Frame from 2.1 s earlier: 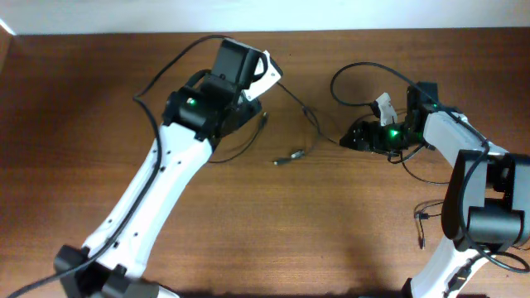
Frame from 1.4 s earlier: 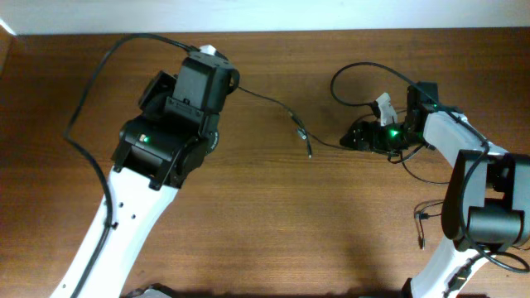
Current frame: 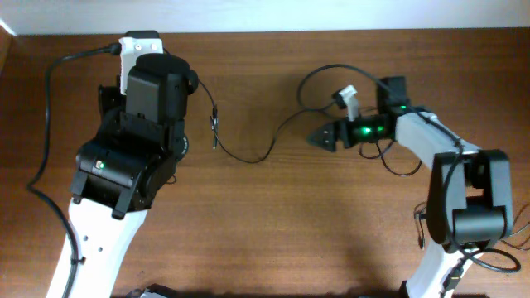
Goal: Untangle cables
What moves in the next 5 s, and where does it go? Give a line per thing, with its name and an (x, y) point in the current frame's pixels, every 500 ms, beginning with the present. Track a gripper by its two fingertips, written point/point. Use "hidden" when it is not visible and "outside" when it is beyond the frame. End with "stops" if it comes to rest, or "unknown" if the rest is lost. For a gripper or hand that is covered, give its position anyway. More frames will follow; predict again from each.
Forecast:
black cable with tie: (184, 116) (186, 115) (189, 114) (194, 114) (207, 110) (230, 103) (214, 110) (196, 111) (193, 118) (220, 122) (225, 138)
plain black cable: (305, 139) (304, 139) (302, 139) (305, 139) (348, 134) (439, 131) (449, 147) (468, 135) (482, 133) stops
long thin black cable: (426, 157) (429, 159) (431, 161) (431, 161) (429, 166) (426, 177) (427, 180) (435, 171) (437, 174) stops
robot's left gripper: (126, 79)/(126, 79) (143, 79)/(143, 79) (145, 79)/(145, 79) (162, 80)/(162, 80) (167, 81)/(167, 81) (165, 81)/(165, 81) (154, 81)/(154, 81) (154, 81)/(154, 81) (165, 79)/(165, 79) (192, 85)/(192, 85) (207, 107)/(207, 107)
robot's right gripper: (308, 137)/(324, 130) (275, 120)/(301, 134) (277, 114)/(301, 130) (283, 103)/(299, 120) (323, 99)/(323, 99) (446, 123)/(446, 123) (477, 132)/(477, 132) (515, 96)/(515, 96) outside (442, 60)/(444, 76) (279, 84)/(296, 80)

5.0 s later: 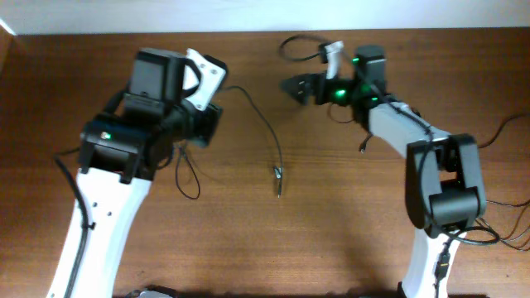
black cable with tie: (225, 138) (225, 134) (224, 131) (223, 130) (224, 133) (235, 128) (248, 121) (262, 113) (343, 102) (427, 111) (460, 116)
plain black cable: (484, 134) (484, 134) (484, 134) (484, 134) (484, 134) (484, 134) (484, 134) (484, 134) (484, 134) (488, 146) (500, 162)
robot's left gripper: (207, 107)/(207, 107) (184, 107)/(184, 107) (191, 94)/(191, 94) (206, 88)/(206, 88) (198, 82)/(198, 82) (201, 82)/(201, 82) (191, 89)/(213, 77) (178, 97)/(212, 89) (147, 117)/(196, 108) (158, 119)/(204, 109) (173, 113)/(218, 106)
robot's right gripper: (279, 84)/(296, 80) (239, 77)/(265, 51) (209, 101)/(228, 60) (197, 119)/(212, 77) (192, 125)/(206, 82) (194, 114)/(208, 82) (201, 98)/(201, 98) (245, 64)/(245, 64) (389, 24)/(389, 24) (497, 72)/(497, 72) outside

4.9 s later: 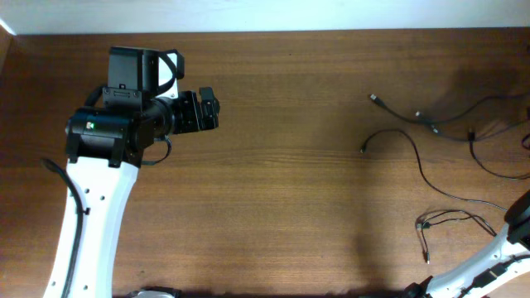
robot's left gripper: (173, 113)/(218, 106) (172, 112)/(217, 105) (166, 112)/(212, 104) (166, 112)/(212, 104) (166, 112)/(212, 104) (165, 112)/(211, 104) (149, 126)/(197, 119) (146, 141)/(192, 138) (147, 160)/(192, 164) (151, 178)/(193, 175) (153, 183)/(195, 180)
robot's right gripper: outside (512, 85)/outside (442, 96)/(486, 107) (431, 105)/(474, 114) stops

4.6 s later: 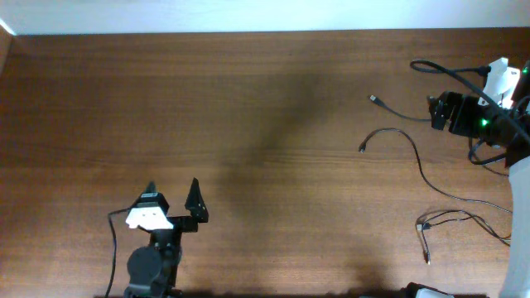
robot's left gripper: (154, 182)/(194, 178) (154, 182)/(196, 180) (153, 180)/(198, 182) (156, 180)/(200, 184) (162, 179)/(206, 185) stops
robot's right gripper: (431, 106)/(474, 115) (430, 106)/(474, 115) (431, 106)/(474, 115) (431, 106)/(474, 115) (431, 106)/(474, 115) (431, 106)/(474, 115) (431, 106)/(474, 115) (431, 106)/(474, 115) (425, 110)/(473, 113) (390, 173)/(433, 170) (386, 181)/(430, 177)

